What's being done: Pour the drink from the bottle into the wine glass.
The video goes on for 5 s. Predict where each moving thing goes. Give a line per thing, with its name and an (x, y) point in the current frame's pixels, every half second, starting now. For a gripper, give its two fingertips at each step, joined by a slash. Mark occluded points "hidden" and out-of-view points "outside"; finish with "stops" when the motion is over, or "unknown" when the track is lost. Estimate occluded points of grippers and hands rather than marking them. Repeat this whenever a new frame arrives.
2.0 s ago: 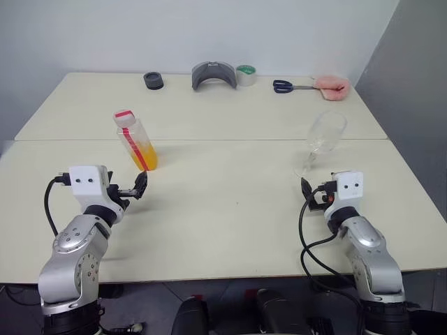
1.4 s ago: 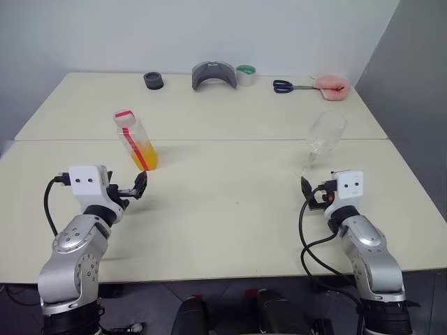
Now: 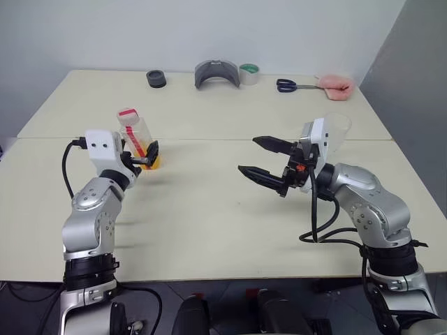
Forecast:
clear juice bottle with red stripe: (140, 140) (143, 139) (143, 139) (147, 140) (198, 141) (228, 144) (230, 143) (242, 158) (244, 159) (244, 156) (249, 154)
white bottle cap with red stripe: (128, 115) (131, 114) (131, 114) (135, 114) (197, 114) (230, 117) (233, 116) (244, 128) (246, 129) (247, 126) (252, 124)
left gripper: (124, 139)/(157, 140) (126, 128)/(160, 128) (129, 123)/(162, 123) (133, 122)/(154, 122) (193, 124)/(213, 129) (227, 131)/(242, 142) (230, 129)/(245, 139) (253, 141)/(263, 154) (255, 142)/(264, 156) (254, 140)/(263, 153) (257, 138)/(268, 152)
right gripper: (238, 166)/(253, 139) (240, 166)/(256, 140) (243, 158)/(262, 133) (243, 156)/(263, 132) (223, 128)/(246, 108) (212, 119)/(236, 102) (217, 114)/(231, 105) (231, 134)/(235, 117) (232, 133)/(243, 113) (229, 126)/(255, 103) (235, 130)/(254, 115)

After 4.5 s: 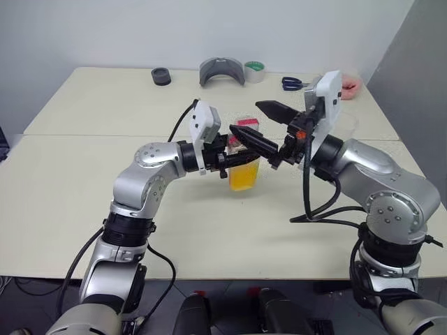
white bottle cap with red stripe: (247, 126) (252, 124) (251, 122) (248, 126) (254, 131) (256, 128) (255, 127) (255, 127) (254, 128) (253, 130) (252, 131)
left gripper: (254, 140)/(263, 153) (257, 138)/(268, 152) (256, 136)/(266, 149) (257, 140)/(267, 154) (261, 143)/(271, 157) (263, 140)/(273, 154) (263, 140)/(273, 154) (263, 140)/(272, 154) (262, 141)/(272, 155) stops
right gripper: (229, 126)/(255, 103) (235, 130)/(254, 115) (235, 127)/(254, 114) (239, 139)/(245, 115) (249, 152)/(256, 119) (231, 136)/(254, 111) (233, 134)/(251, 113) (237, 129)/(250, 114) (243, 133)/(252, 114) (250, 140)/(258, 113) (249, 142)/(259, 107)

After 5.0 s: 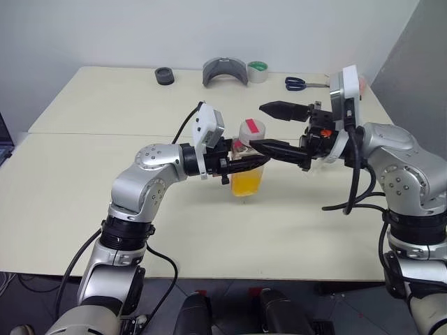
white bottle cap with red stripe: (252, 131) (252, 130) (253, 129) (253, 129) (253, 129) (254, 130) (255, 130) (258, 122) (262, 109) (266, 96) (285, 132)
right gripper: (249, 142)/(259, 107) (252, 142)/(263, 109) (254, 142)/(267, 110) (258, 141)/(270, 110) (261, 139)/(274, 109) (265, 138)/(277, 109) (257, 136)/(269, 108) (250, 125)/(260, 99) (250, 111)/(258, 91) (250, 98)/(257, 82) (272, 132)/(280, 120)

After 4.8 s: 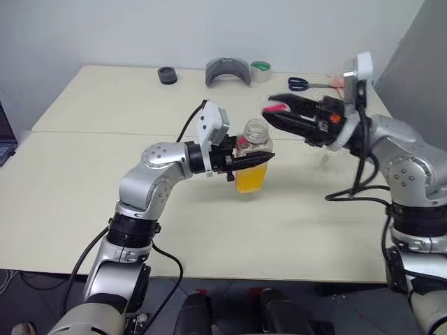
clear juice bottle with red stripe: (253, 157) (255, 158) (256, 158) (254, 156) (225, 140) (179, 132) (152, 138) (153, 142) (154, 143) (150, 144) (145, 144)
white bottle cap with red stripe: (276, 111) (298, 164) (311, 186) hidden (322, 190) (324, 191) (326, 192) (324, 191) hidden (318, 188) (318, 188)
left gripper: (265, 140)/(275, 154) (268, 141)/(278, 155) (269, 141)/(279, 155) (267, 139)/(277, 153) (229, 122)/(245, 132) (173, 114)/(192, 118) (141, 119)/(162, 121) (139, 129)/(166, 131) (135, 159)/(167, 161) (175, 175)/(200, 192) (203, 163)/(222, 191)
right gripper: (262, 113)/(268, 98) (287, 161)/(297, 153) (295, 180)/(313, 170) (287, 175)/(303, 153) (267, 167)/(278, 135) (254, 162)/(264, 128) (249, 161)/(261, 128) (247, 162)/(259, 130) (252, 175)/(267, 147) (286, 180)/(310, 164) (308, 173)/(337, 166)

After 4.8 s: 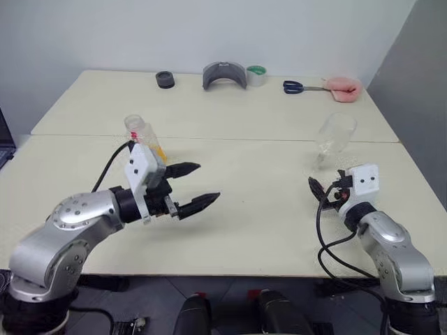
clear wine glass: (332, 144) (332, 144) (332, 144) (310, 137) (259, 137) (237, 141) (237, 142) (237, 142) (239, 142) stops
left gripper: (201, 165)/(220, 193) (206, 160)/(224, 188) (211, 155)/(229, 183) (203, 153)/(223, 180) (161, 172)/(188, 190) (142, 180)/(172, 193) (127, 171)/(159, 181) (101, 161)/(135, 165) (112, 150)/(146, 155) (124, 140)/(157, 145) (134, 134)/(164, 141)
right gripper: (309, 177)/(338, 170) (306, 167)/(336, 161) (304, 157)/(334, 152) (293, 147)/(305, 144) (246, 148)/(257, 144) (226, 155)/(244, 146) (238, 168)/(256, 149) (256, 179)/(265, 149) (253, 175)/(262, 146) (250, 172)/(260, 143) (249, 168)/(259, 139)

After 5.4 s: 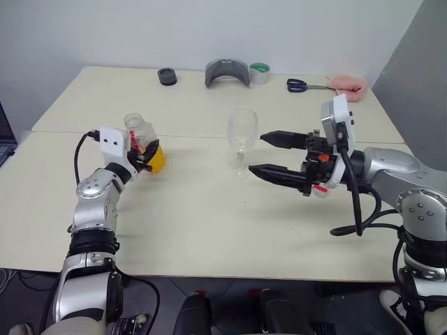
clear juice bottle with red stripe: (145, 143) (182, 105) (206, 97) (214, 93) (217, 93) (219, 91) (217, 88) (220, 82) (219, 81) (219, 79) (220, 76)
left gripper: (138, 135)/(159, 140) (176, 99)/(196, 108) (204, 88)/(215, 107) (210, 79)/(213, 103) (214, 77)/(213, 101) (215, 73)/(212, 97) (214, 70)/(209, 95) (218, 64)/(211, 88) (216, 64)/(210, 87) (219, 62)/(214, 86) (224, 59)/(222, 83)
right gripper: (249, 167)/(260, 137) (263, 134)/(286, 109) (263, 130)/(289, 108) (260, 134)/(286, 111) (259, 134)/(285, 111) (258, 135)/(284, 112) (257, 135)/(283, 112) (256, 135)/(283, 112) (255, 135)/(281, 112) stops

